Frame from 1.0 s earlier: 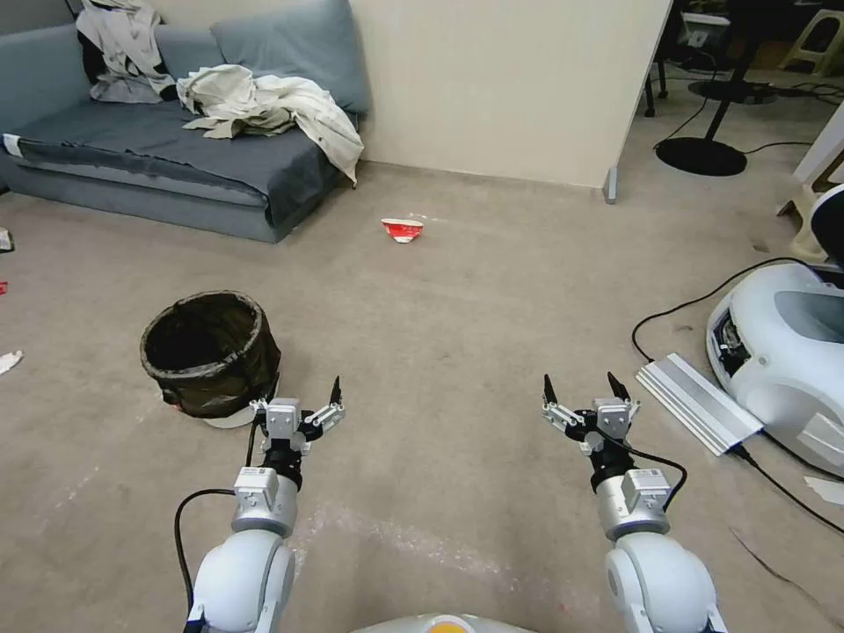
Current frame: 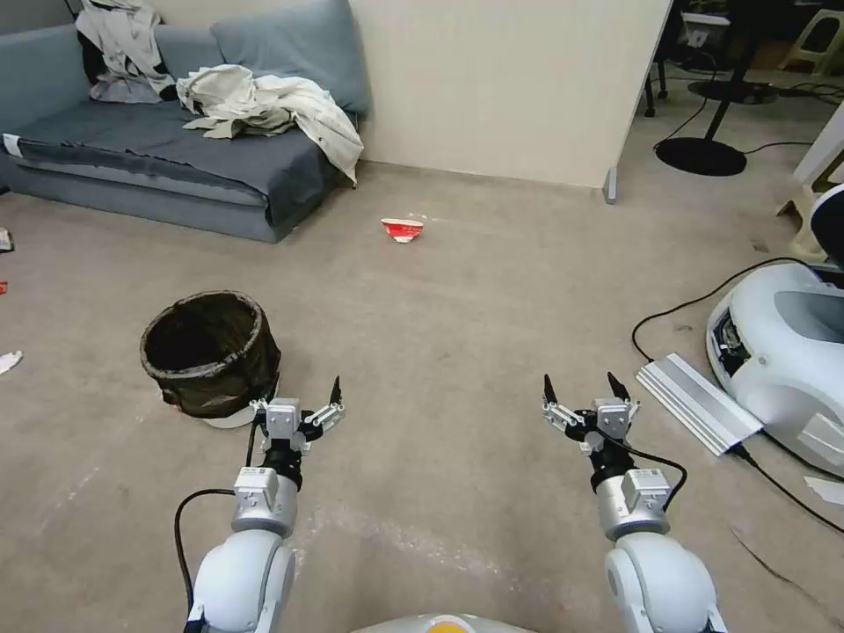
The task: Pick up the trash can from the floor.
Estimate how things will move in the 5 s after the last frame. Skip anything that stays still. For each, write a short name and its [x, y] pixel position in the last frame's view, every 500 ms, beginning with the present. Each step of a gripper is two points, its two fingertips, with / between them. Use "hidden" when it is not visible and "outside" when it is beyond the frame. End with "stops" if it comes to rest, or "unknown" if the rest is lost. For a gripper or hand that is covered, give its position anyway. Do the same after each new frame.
trash can with black liner: [212, 359] [212, 359] [212, 359] [212, 359] [212, 359] [217, 356] [250, 343] [307, 331] [319, 345] [331, 359] [336, 376]
robot's left gripper: [280, 374]/[341, 377] [272, 350]/[339, 352] [200, 320]/[288, 319] [189, 367]/[271, 359] [190, 369]/[272, 359] [189, 366]/[273, 357] [187, 364]/[271, 356] [187, 365]/[271, 357] [173, 368]/[258, 357] [165, 369]/[252, 356] [145, 367]/[231, 353]
robot's right gripper: [609, 370]/[546, 372] [623, 322]/[549, 325] [631, 314]/[555, 317] [621, 339]/[552, 342] [618, 342]/[548, 344] [617, 342]/[547, 344] [618, 342]/[549, 343] [618, 342]/[549, 343] [615, 343]/[547, 345] stops

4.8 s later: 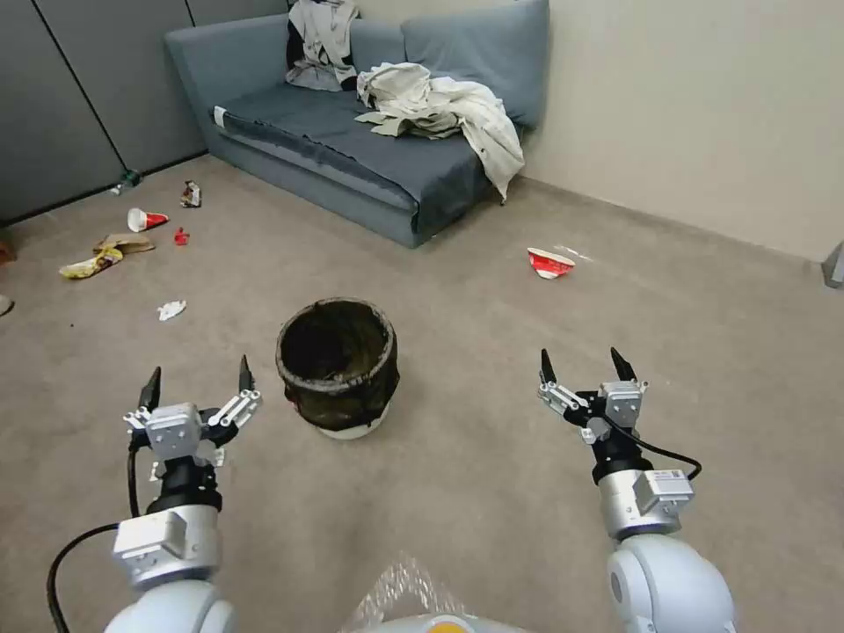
trash can with black liner: [338, 368] [333, 389] [331, 397] [331, 397] [331, 397] [331, 397] [331, 397] [331, 400] [345, 383] [359, 366] [368, 356]
robot's left gripper: [158, 369]/[245, 355] [147, 365]/[229, 351] [191, 374]/[254, 364] [216, 374]/[268, 368] [223, 373]/[274, 369] [244, 375]/[288, 371] [264, 372]/[284, 371] [274, 372]/[277, 371] [271, 354]/[273, 353] [277, 333]/[280, 332] [306, 319]/[309, 318]
robot's right gripper: [613, 345]/[544, 347] [609, 346]/[541, 348] [600, 352]/[534, 354] [588, 354]/[524, 358] [582, 355]/[518, 360] [579, 354]/[516, 360] [579, 354]/[516, 359] [580, 354]/[517, 359] [582, 353]/[518, 358] [585, 351]/[521, 354] [597, 342]/[531, 344]

